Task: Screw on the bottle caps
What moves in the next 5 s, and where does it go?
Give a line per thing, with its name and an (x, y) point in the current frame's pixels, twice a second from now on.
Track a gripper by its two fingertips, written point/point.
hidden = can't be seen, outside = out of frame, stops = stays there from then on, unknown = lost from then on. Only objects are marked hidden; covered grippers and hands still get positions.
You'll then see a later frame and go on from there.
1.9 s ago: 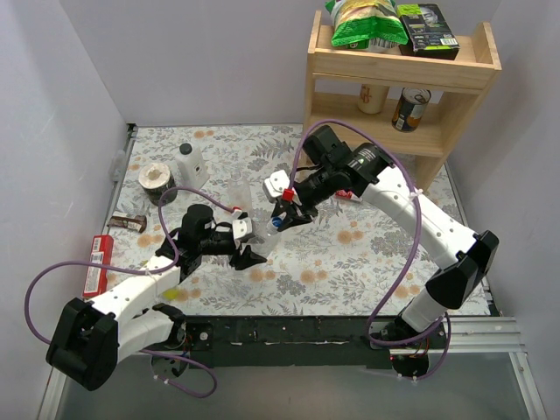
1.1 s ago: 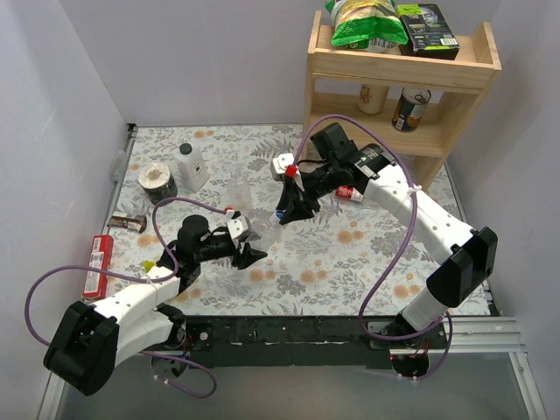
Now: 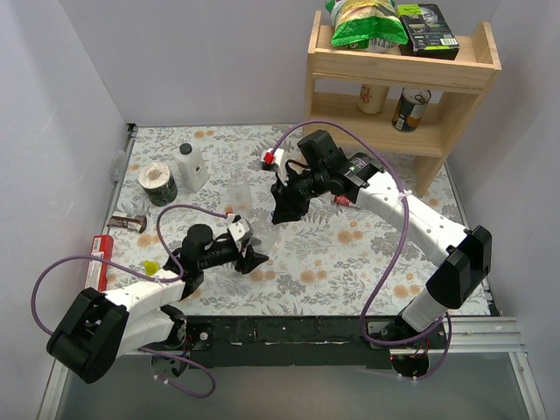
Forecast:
blue and white bottle cap: (276, 214) (275, 214) (277, 218) (280, 221) (282, 218) (282, 212) (280, 209) (281, 208) (283, 207) (280, 203) (277, 199)
robot's left gripper: (263, 243)/(269, 256) (264, 242)/(270, 255) (266, 237)/(272, 251) (270, 244)/(274, 259) (273, 247)/(277, 261) (274, 245)/(278, 258) (272, 242)/(277, 254) (272, 243)/(275, 256) (274, 241)/(277, 254) (274, 239)/(278, 252) (271, 236)/(275, 249)
robot's right gripper: (272, 221)/(274, 214) (272, 228)/(274, 218) (276, 242)/(277, 216) (286, 232)/(283, 199) (283, 241)/(273, 209) (287, 245)/(276, 214) (293, 243)/(284, 211) (289, 221)/(289, 189) (279, 232)/(272, 200) (285, 237)/(279, 206) (298, 232)/(298, 202)

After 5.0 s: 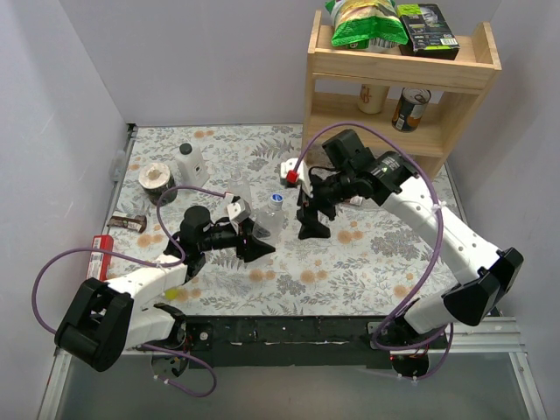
clear plastic bottle: (268, 224) (270, 225) (272, 225) (271, 225) (271, 225) (274, 223) (273, 214) (270, 200) (270, 213) (274, 218) (275, 214)
blue and white bottle cap: (277, 199) (282, 201) (283, 201) (282, 201) (282, 201) (287, 199) (285, 187) (286, 174) (292, 198) (297, 207) (298, 201)
robot's left gripper: (271, 236)/(275, 248) (273, 238)/(276, 251) (274, 238)/(277, 251) (271, 231)/(276, 242) (275, 240)/(277, 252) (278, 236)/(280, 248) (277, 231)/(279, 242) (270, 214)/(273, 226) (263, 223)/(264, 238) (267, 224)/(268, 239) (265, 218)/(268, 233)
robot's right gripper: (298, 236)/(297, 206) (281, 226)/(277, 195) (280, 231)/(277, 201) (293, 238)/(290, 207) (285, 214)/(286, 185) (281, 227)/(278, 198) (290, 226)/(289, 195) (302, 198)/(303, 168) (304, 221)/(293, 194) (301, 223)/(293, 202) (295, 206)/(294, 198)

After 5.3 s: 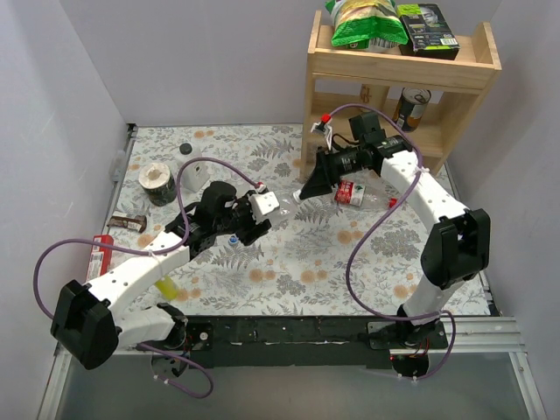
clear plastic bottle: (275, 210) (284, 210) (290, 210) (290, 210) (298, 205) (307, 201) (316, 204) (320, 208) (318, 209) (315, 208) (314, 208)
blue and white bottle cap: (298, 196) (307, 196) (313, 195) (312, 193) (318, 187) (324, 181) hidden hidden (319, 186) (314, 185) (309, 185)
robot's left gripper: (261, 216)/(268, 231) (276, 219)/(281, 235) (279, 217)/(283, 233) (279, 217)/(283, 233) (275, 203)/(289, 232) (247, 228)/(261, 256) (240, 232)/(255, 258) stops
robot's right gripper: (299, 195)/(301, 191) (316, 212)/(314, 178) (309, 206)/(308, 182) (307, 198)/(307, 189) (300, 177)/(302, 169) (321, 189)/(323, 180) (325, 188)/(328, 180) (324, 194)/(326, 186) (323, 196)/(325, 185) stops

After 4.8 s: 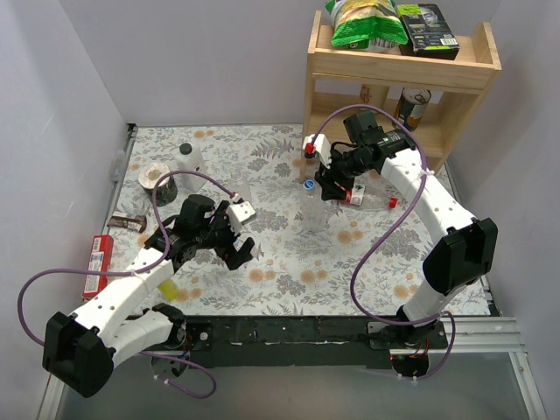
blue and white bottle cap: (309, 185) hidden hidden hidden hidden hidden hidden hidden (322, 187) stops
clear plastic bottle: (239, 195) (239, 195) (239, 195) (238, 195) (236, 195) (234, 192) (234, 193) (234, 190) (208, 178) (184, 168) (173, 163)
robot's left gripper: (237, 231)/(253, 256) (228, 217)/(247, 240) (168, 163)/(201, 170) (158, 163)/(192, 166) (194, 201)/(219, 216) (216, 206)/(233, 224) (234, 209)/(245, 228) (239, 214)/(246, 224) (216, 204)/(226, 215) (186, 187)/(200, 191) (186, 189)/(200, 193)
robot's right gripper: (322, 198)/(325, 183) (319, 181)/(325, 159) (262, 193)/(266, 168) (231, 189)/(236, 168) (228, 175)/(230, 167) (230, 162)/(230, 153) (227, 168)/(227, 160) (225, 171)/(225, 161) (263, 142)/(267, 118) (238, 223)/(234, 204) (243, 242)/(237, 225)

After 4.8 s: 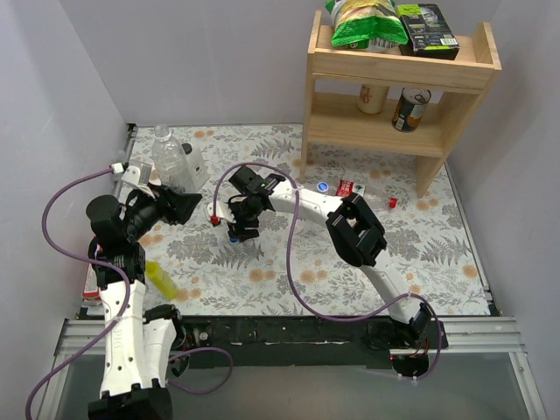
clear plastic bottle: (172, 163) (173, 164) (177, 165) (196, 171) (250, 221) (260, 243) (263, 251) (263, 252) (263, 247) (262, 238) (261, 232)
blue and white bottle cap: (234, 239) hidden hidden hidden (295, 178) (288, 218) (282, 232) (279, 235) hidden hidden hidden
robot's left gripper: (186, 188)/(200, 193) (187, 191)/(201, 195) (187, 192)/(201, 196) (202, 194)/(214, 202) (256, 233)/(259, 249) (265, 253)/(268, 270) (266, 254)/(268, 271) (267, 255)/(269, 272) (266, 251)/(269, 267) (256, 239)/(265, 253) (254, 243)/(263, 255)
robot's right gripper: (241, 241)/(235, 223) (239, 247)/(232, 231) (235, 247)/(230, 237) (254, 236)/(252, 228) (295, 183)/(293, 171) (288, 233)/(283, 223) (280, 242)/(274, 232) (278, 245)/(271, 235) (278, 244)/(272, 234) (268, 224)/(269, 215) (265, 213)/(269, 206)

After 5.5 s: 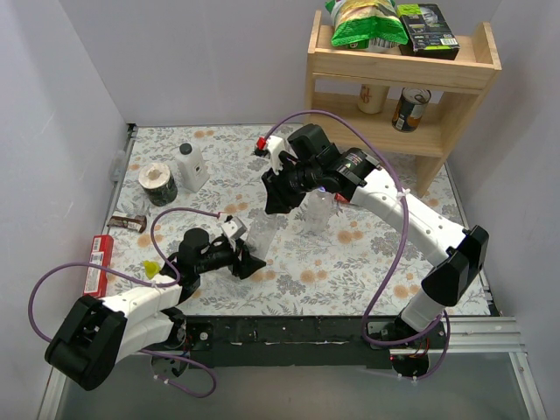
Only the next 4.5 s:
clear plastic bottle: (262, 233) (263, 233) (267, 237) (269, 244) (271, 243) (271, 244) (270, 239) (270, 238) (271, 243) (272, 246)
blue and white bottle cap: hidden hidden (280, 214) (286, 225) (288, 224) (288, 225) (285, 220) (284, 220) (287, 226) (292, 229)
robot's right gripper: (267, 210)/(272, 204) (265, 214)/(274, 191) (291, 231)/(282, 200) (295, 220)/(287, 196) (290, 218)/(284, 196) (284, 229)/(276, 207) (279, 225)/(273, 205) (281, 224)/(274, 204) (290, 217)/(282, 194) (301, 239)/(287, 218)

